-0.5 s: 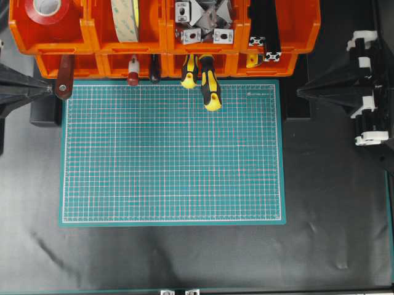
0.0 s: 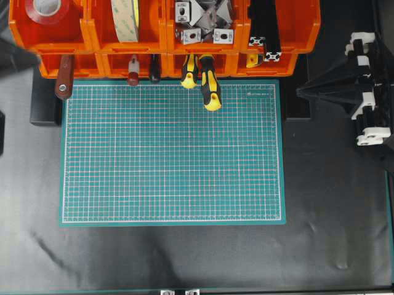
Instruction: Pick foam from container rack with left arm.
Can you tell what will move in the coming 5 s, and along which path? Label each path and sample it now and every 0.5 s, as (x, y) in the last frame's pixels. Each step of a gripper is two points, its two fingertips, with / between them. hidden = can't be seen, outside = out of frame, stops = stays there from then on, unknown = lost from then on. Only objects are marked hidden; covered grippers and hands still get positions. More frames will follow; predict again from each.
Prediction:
roll of foam tape: (125, 11) (125, 11) (125, 11) (125, 11) (125, 11) (132, 12) (150, 15) (160, 98) (160, 169) (155, 159) (161, 154)
robot's left gripper: (39, 46)/(38, 49) outside (76, 0)/outside (97, 0)/outside outside outside outside (161, 165)/(158, 180) (163, 195)/(163, 210) (161, 186)/(163, 202) (165, 172)/(168, 193)
robot's right gripper: (304, 80)/(303, 72) (306, 79)/(305, 72) (310, 90)/(309, 83) (311, 95)/(309, 87) (312, 101)/(310, 94) (313, 106)/(311, 98) stops

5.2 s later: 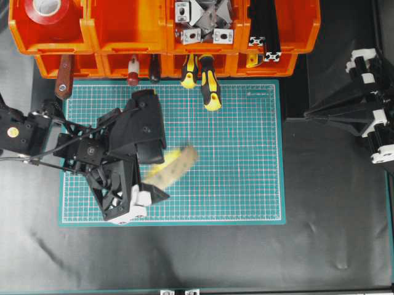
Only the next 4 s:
roll of foam tape: (169, 168) (184, 180) (193, 187) stops
robot's left gripper: (166, 159)/(170, 204) (165, 148)/(169, 196) (150, 144)/(153, 193) (106, 139)/(95, 192) (34, 104)/(14, 161) (13, 94)/outside (13, 94)/outside (16, 92)/outside (19, 94)/outside
robot's right gripper: (314, 104)/(311, 97) (314, 104)/(311, 97) (314, 105)/(311, 97) (314, 104)/(312, 96) (319, 101)/(316, 94) (321, 100)/(319, 92) (324, 97)/(321, 89) stops

